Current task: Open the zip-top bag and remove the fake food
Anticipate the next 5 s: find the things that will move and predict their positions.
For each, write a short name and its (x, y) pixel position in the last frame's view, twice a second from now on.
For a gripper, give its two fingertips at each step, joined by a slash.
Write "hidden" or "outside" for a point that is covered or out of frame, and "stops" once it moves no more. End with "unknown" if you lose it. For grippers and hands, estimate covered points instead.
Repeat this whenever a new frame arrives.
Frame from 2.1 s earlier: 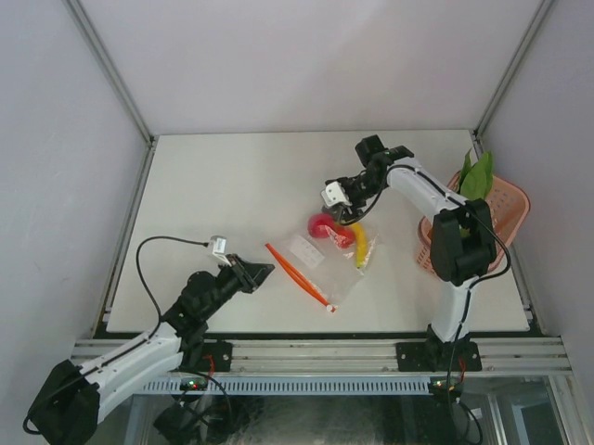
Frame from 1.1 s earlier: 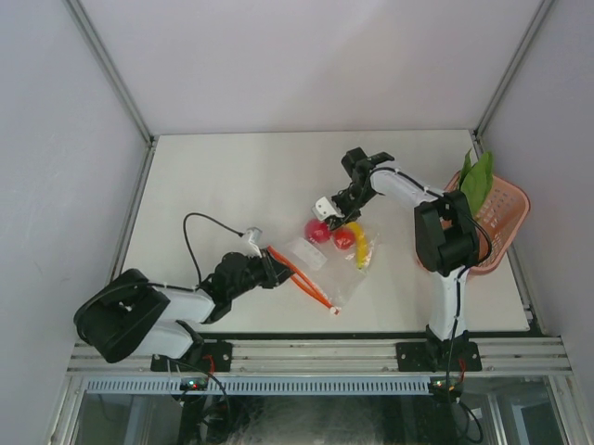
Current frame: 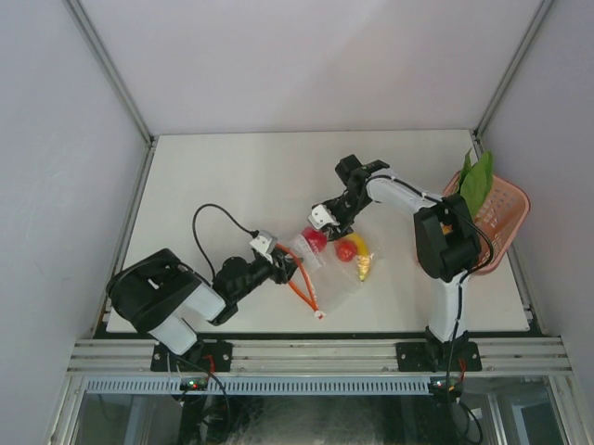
clear zip-top bag with orange zipper: (325, 266) (325, 265) (326, 264) (327, 263) (327, 264) (324, 264) (323, 264) (326, 265) (328, 259) (313, 255) (300, 253)
round red-yellow pomegranate: (314, 239) (313, 242) (312, 245) (312, 248) (313, 249) (308, 256) (306, 260) (298, 262) (283, 261) (264, 251) (240, 246)
red fake pear: (345, 250) (345, 252) (345, 253) (344, 255) (344, 255) (342, 258) (341, 259) (346, 257) (349, 253) (332, 254) (319, 255)
yellow banana: (362, 254) (361, 256) (360, 257) (358, 259) (358, 259) (356, 262) (355, 264) (360, 262) (362, 258) (345, 260) (331, 263)
dark round fruit: (343, 227) (343, 227) (343, 226) (343, 225) (343, 226) (341, 228) (341, 229) (344, 229) (351, 222) (339, 224) (330, 226)
robot's left gripper: (291, 249)/(303, 258) (292, 242)/(311, 258) (297, 240)/(314, 258) (299, 241)/(315, 259) (301, 242)/(317, 262) (301, 242)/(319, 266) (303, 244)/(318, 264) (297, 253)/(314, 269) (281, 260)/(296, 263) (259, 251)/(272, 246) (234, 250)/(253, 241)
robot's right gripper: (327, 241)/(316, 226) (321, 243)/(316, 238) (320, 242)/(318, 241) (321, 242)/(318, 239) (323, 244)/(316, 236) (320, 249)/(316, 245) (318, 251)/(316, 249) (324, 249)/(324, 248) (330, 237)/(329, 234) (326, 216)/(325, 211) (318, 222)/(318, 210)

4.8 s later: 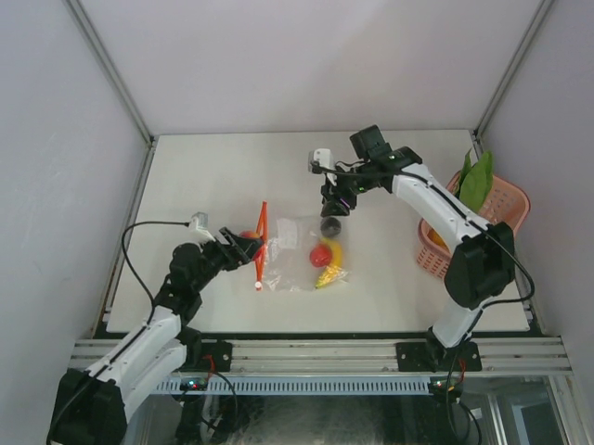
round red-yellow pomegranate: (251, 244) (217, 249) (245, 235) (281, 238) (296, 239) (306, 239) (309, 240) (310, 242) (319, 236) (334, 223) (376, 199)
robot's left gripper: (245, 246)/(261, 240) (215, 259)/(235, 248) (244, 234)/(255, 228) (288, 237)/(291, 234) (304, 238)/(305, 235) (314, 238)/(313, 234) (316, 239)/(315, 234) (315, 239)/(314, 234) (303, 237)/(304, 236) (267, 234)/(282, 238) (229, 219)/(258, 225)
robot's right gripper: (321, 215)/(322, 205) (311, 238)/(310, 224) (318, 256)/(311, 227) (315, 255)/(309, 218) (307, 258)/(300, 220) (303, 259)/(297, 224) (304, 258)/(297, 225) (306, 259)/(299, 227) (317, 252)/(311, 221) (331, 238)/(328, 207) (365, 210)/(371, 181)

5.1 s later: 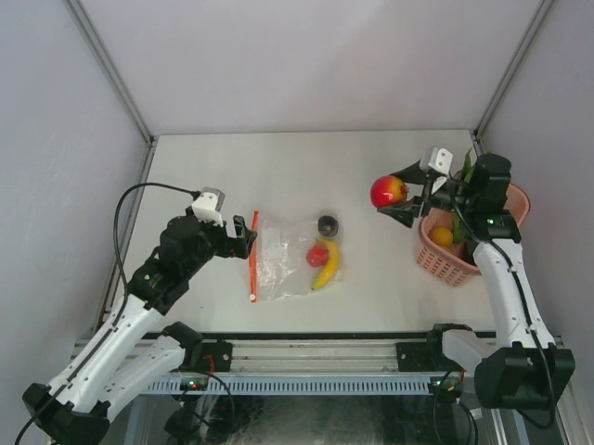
round red-yellow pomegranate: (388, 192) (437, 186) (471, 185) (480, 193) (479, 202) (476, 209) (467, 244) (465, 260) hidden hidden hidden
yellow banana: (329, 264) (329, 264) (329, 264) (329, 264) (329, 264) (329, 264) (329, 264) (329, 264) (329, 264) (329, 264) (342, 265)
robot's left gripper: (224, 225)/(254, 232) (215, 229)/(246, 237) (214, 230)/(244, 237) (214, 230)/(244, 237) (214, 230)/(244, 237) (213, 230)/(244, 238) (213, 230)/(244, 238) (215, 231)/(238, 236) (217, 238)/(219, 238) (240, 248)/(241, 248) (267, 252)/(267, 252)
robot's right gripper: (379, 205)/(388, 177) (421, 193)/(441, 173) (463, 190)/(490, 180) (470, 196)/(498, 189) (463, 207)/(489, 200) (459, 209)/(485, 202) (456, 210)/(488, 201) (438, 193)/(469, 174) (349, 235)/(347, 201) (328, 245)/(325, 231) (328, 249)/(325, 240)

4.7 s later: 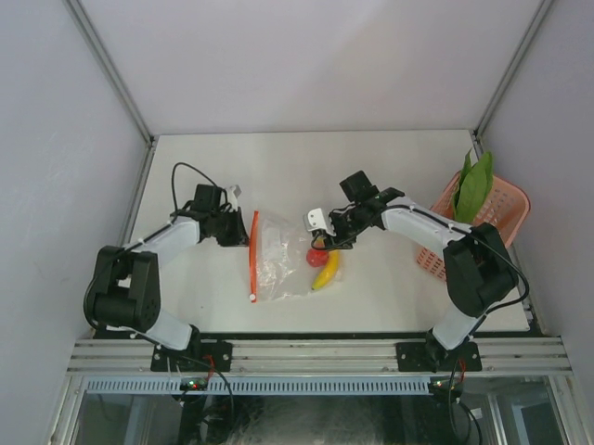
clear zip-top bag with orange zipper: (296, 256) (316, 263) (328, 268) (331, 269) (331, 270) (330, 268) (330, 267) (329, 267) (329, 265) (329, 264) (325, 264)
red fake pear: (317, 255) (338, 257) (350, 257) (351, 256) (344, 260) (339, 261) (336, 258) (333, 259) (329, 260) hidden hidden
yellow banana: (329, 264) (352, 264) (366, 261) (369, 261) (368, 263) (364, 264) (361, 262) (360, 261) (358, 260) (357, 260) (353, 261)
robot's left gripper: (250, 244)/(251, 244) (278, 259)/(279, 260) (293, 264)/(295, 265) (302, 263)/(306, 270) (305, 266)/(313, 281) (311, 257)/(322, 278) (314, 252)/(327, 278) (316, 254)/(326, 274) (320, 247)/(333, 272) (322, 246)/(335, 268) (318, 249)/(329, 265)
robot's right gripper: (326, 249)/(323, 238) (334, 251)/(331, 242) (353, 252)/(349, 244) (364, 255)/(359, 247) (357, 258)/(355, 256) (349, 259)/(347, 257) (343, 252)/(342, 249) (341, 254)/(340, 251) (334, 253)/(334, 251) (332, 255)/(331, 253) (331, 256)/(330, 255)

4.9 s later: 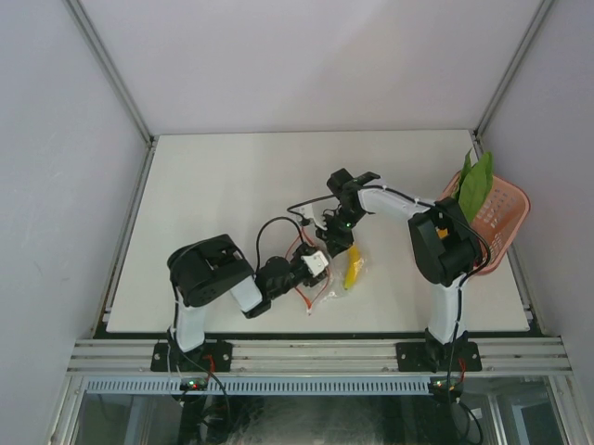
red fake pear: hidden hidden (280, 273) (269, 277) (275, 267) (283, 257) (296, 246) (311, 239) (313, 241) (315, 245) (319, 244)
robot's left gripper: (320, 248)/(331, 264) (301, 253)/(315, 267) (285, 262)/(299, 269) (268, 269)/(279, 269) (272, 261)/(280, 260) (285, 248)/(286, 246) (301, 235)/(298, 231) (314, 230)/(310, 226) (319, 232)/(315, 227) (321, 234)/(317, 228) (320, 234)/(313, 226)
robot's right gripper: (330, 257)/(330, 255) (334, 251)/(334, 250) (334, 250)/(334, 249) (331, 244)/(331, 242) (328, 235)/(328, 232) (323, 238)/(322, 231) (319, 249)/(315, 233) (316, 250)/(312, 228) (310, 253)/(306, 229) (309, 254)/(304, 232) (314, 257)/(308, 237)

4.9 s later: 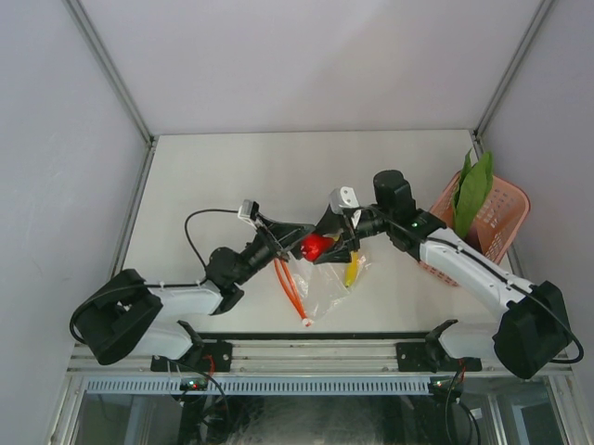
red fake pear: (317, 246) (335, 230) (361, 212) (392, 200) (427, 197) (454, 200) (461, 203) (463, 225) (463, 241) (460, 243) (457, 245)
robot's left gripper: (321, 234)/(314, 225) (305, 243)/(302, 238) (281, 241)/(287, 242) (266, 245)/(276, 246) (261, 258)/(276, 256) (257, 262)/(274, 260) (256, 264)/(273, 262) (255, 266)/(273, 264) (255, 268)/(273, 266) (258, 277)/(270, 276) (265, 280)/(270, 280)
robot's right gripper: (312, 258)/(307, 238) (325, 243)/(322, 223) (352, 223)/(353, 203) (382, 209)/(389, 191) (418, 203)/(433, 188) (447, 203)/(465, 195) (455, 207)/(473, 201) (452, 209)/(480, 201) (450, 209)/(483, 200) (423, 198)/(451, 180) (352, 230)/(349, 197)

